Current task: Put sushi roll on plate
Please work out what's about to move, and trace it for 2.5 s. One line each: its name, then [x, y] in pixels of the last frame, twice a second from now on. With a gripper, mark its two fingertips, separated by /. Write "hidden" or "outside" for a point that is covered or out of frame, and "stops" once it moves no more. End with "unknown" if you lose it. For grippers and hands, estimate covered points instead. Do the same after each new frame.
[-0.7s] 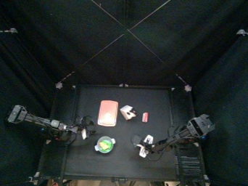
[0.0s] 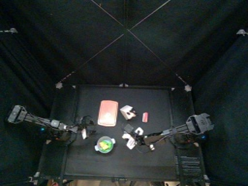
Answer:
white sushi roll: [126, 136] [116, 122] [109, 113] [109, 110] stops
right gripper: [124, 138]/[127, 134] [114, 123]/[118, 119] [107, 114]/[111, 111] [107, 112]/[110, 108] stops

